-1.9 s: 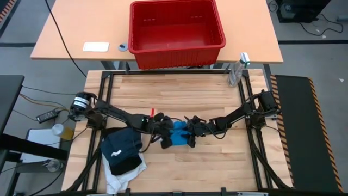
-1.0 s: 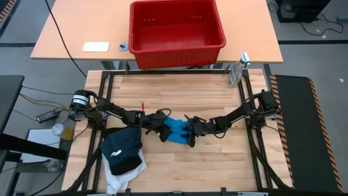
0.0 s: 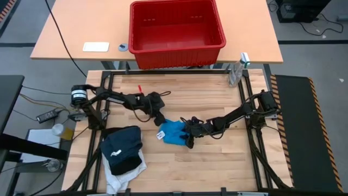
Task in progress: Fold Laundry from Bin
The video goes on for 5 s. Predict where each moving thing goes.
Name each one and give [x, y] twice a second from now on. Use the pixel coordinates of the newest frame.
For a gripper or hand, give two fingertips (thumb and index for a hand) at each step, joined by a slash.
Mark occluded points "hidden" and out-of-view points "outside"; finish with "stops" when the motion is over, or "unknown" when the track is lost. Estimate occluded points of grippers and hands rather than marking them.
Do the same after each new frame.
robot's left gripper: [163, 117]/[167, 123] [166, 115]/[168, 124] [168, 128]/[163, 140] [170, 129]/[165, 138] [169, 131]/[168, 132] [172, 129]/[172, 130] [173, 135]/[173, 135] [173, 138]/[173, 140] [172, 135]/[170, 145] [168, 119]/[169, 128] [171, 128]/[170, 136]
robot's right gripper: [180, 136]/[182, 131] [176, 129]/[179, 124] [180, 129]/[183, 124] [179, 130]/[183, 126] [180, 147]/[182, 143] [169, 145]/[172, 142] [171, 134]/[174, 130] [171, 132]/[174, 127] [171, 132]/[174, 128] [171, 133]/[174, 129] [170, 134]/[172, 130]

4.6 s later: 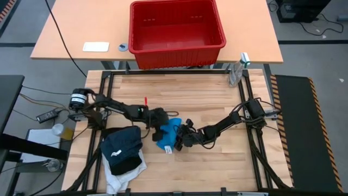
bright blue cloth with white tag: [171, 134] [170, 137] [168, 139] [167, 141] [163, 138] [151, 139] [130, 144] [125, 143] [122, 144] [124, 145] [125, 146]
robot's left gripper: [168, 123]/[168, 132] [171, 128]/[170, 136] [170, 128]/[169, 136] [172, 127]/[170, 136] [167, 125]/[167, 135] [156, 127]/[157, 137] [131, 128]/[132, 139] [122, 131]/[125, 141] [120, 130]/[123, 138] [123, 134]/[126, 142] [120, 136]/[124, 147]
robot's right gripper: [171, 133]/[174, 129] [169, 135]/[171, 131] [166, 141]/[167, 136] [164, 140]/[165, 136] [161, 137]/[162, 133] [149, 138]/[149, 133] [124, 144]/[124, 138] [114, 144]/[114, 139] [124, 141]/[124, 137] [133, 142]/[132, 138] [146, 143]/[145, 138]

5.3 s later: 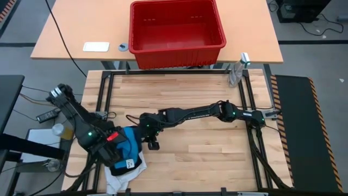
robot's left gripper: [119, 136]/[123, 148] [117, 133]/[120, 145] [120, 121]/[123, 129] [119, 111]/[120, 117] [114, 107]/[112, 114] [114, 103]/[113, 110] [113, 98]/[112, 105] [115, 101]/[115, 108] [120, 121]/[120, 128] [114, 136]/[113, 143] [100, 161]/[97, 167]
robot's right gripper: [142, 143]/[141, 138] [142, 143]/[141, 138] [148, 133]/[147, 129] [145, 127]/[145, 123] [137, 113]/[138, 108] [180, 93]/[181, 88] [212, 84]/[213, 79] [223, 90]/[223, 87] [205, 102]/[205, 99] [196, 113]/[196, 110] [180, 125]/[180, 122]

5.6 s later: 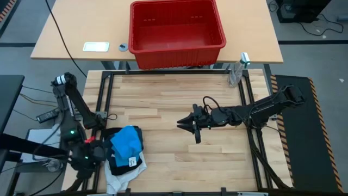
bright blue cloth with white tag: [127, 146] [127, 146] [128, 146] [128, 146] [128, 145] [133, 139] [141, 132] [149, 123] [155, 112] [161, 98] [164, 84]
navy blue garment: [121, 147] [122, 147] [123, 147] [123, 147] [123, 146] [127, 141] [135, 134] [143, 125] [151, 115] [157, 101] [162, 89]
black garment: [122, 152] [123, 152] [123, 152] [123, 152] [123, 151] [128, 146] [136, 138] [143, 129] [151, 119] [158, 105] [162, 93]
light grey garment: [123, 165] [123, 165] [123, 165] [123, 165] [123, 164] [127, 159] [134, 151] [142, 143] [151, 132] [158, 117] [162, 104]
robot's left gripper: [98, 165]/[96, 172] [105, 165]/[105, 172] [106, 166]/[106, 172] [108, 163]/[107, 170] [109, 162]/[110, 168] [115, 155]/[116, 161] [124, 146]/[126, 152] [130, 138]/[132, 144] [139, 130]/[141, 135] [147, 113]/[150, 118] [149, 99]/[152, 103]
robot's right gripper: [177, 125]/[177, 122] [177, 125]/[177, 122] [175, 127]/[175, 123] [155, 138]/[156, 134] [150, 149]/[150, 145] [149, 157]/[149, 154] [156, 144]/[157, 140] [161, 131]/[162, 128] [166, 122]/[167, 118] [173, 107]/[174, 104] [174, 94]/[175, 91]

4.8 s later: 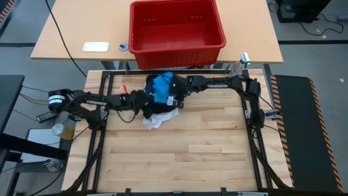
bright blue cloth with white tag: [164, 88] [165, 79] [167, 79] [167, 79] [166, 79] [166, 80] [168, 81] [169, 82] [173, 82] [177, 84] [177, 85]
navy blue garment: [162, 91] [162, 84] [163, 84] [163, 84] [163, 84] [163, 84] [164, 85] [166, 85] [169, 86] [173, 87] [173, 89]
black garment: [162, 95] [163, 89] [163, 88] [163, 88] [163, 88] [163, 88] [165, 89] [166, 90] [169, 90] [173, 92] [175, 93]
light grey garment: [160, 107] [164, 100] [164, 100] [164, 100] [164, 100] [165, 100] [166, 101] [167, 102] [170, 102] [175, 104] [176, 105]
robot's left gripper: [148, 103]/[152, 106] [151, 97]/[155, 100] [148, 97]/[151, 101] [140, 94]/[143, 99] [140, 94]/[144, 98] [149, 91]/[152, 95] [151, 93]/[154, 97] [151, 92]/[153, 96] [153, 91]/[156, 96] [162, 95]/[164, 100] [165, 94]/[167, 99]
robot's right gripper: [175, 100]/[176, 97] [175, 88]/[176, 85] [182, 91]/[183, 88] [185, 87]/[185, 85] [179, 87]/[179, 85] [175, 89]/[175, 88] [179, 92]/[179, 92] [186, 88]/[186, 88] [182, 87]/[182, 86] [188, 93]/[188, 93] [182, 99]/[182, 98]

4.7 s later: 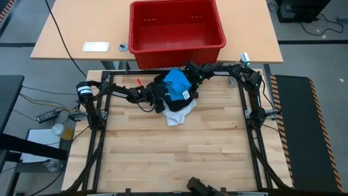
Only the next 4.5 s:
bright blue cloth with white tag: [177, 84] [176, 85] [177, 84] [178, 81] [180, 76] [183, 71] [186, 60] [188, 45] [193, 26] [187, 11]
navy blue garment: [173, 88] [173, 89] [174, 89] [175, 86] [177, 81] [179, 76] [181, 66] [182, 52] [183, 32] [178, 16]
black garment: [174, 93] [175, 94] [176, 93] [177, 91] [179, 86] [180, 82] [182, 71] [183, 57] [183, 36] [178, 20]
light grey garment: [177, 105] [176, 105] [177, 105] [179, 103] [180, 99] [181, 95] [181, 85] [181, 71] [179, 52] [174, 35]
hand on the left: outside outside outside outside outside outside outside outside [168, 189]/[156, 176] [163, 156]/[153, 143]
robot's left gripper: [163, 95]/[165, 100] [167, 93]/[169, 98] [169, 93]/[171, 98] [172, 90]/[174, 95] [173, 85]/[175, 90] [176, 81]/[178, 87] [177, 75]/[179, 81] [175, 61]/[178, 66] [175, 39]/[178, 43] [169, 21]/[172, 24]
robot's right gripper: [186, 94]/[186, 94] [180, 98]/[180, 97] [180, 98]/[180, 98] [180, 95]/[180, 94] [182, 90]/[182, 89] [183, 86]/[183, 86] [183, 80]/[183, 80] [183, 66]/[183, 66] [182, 44]/[182, 44] [178, 25]/[178, 25]

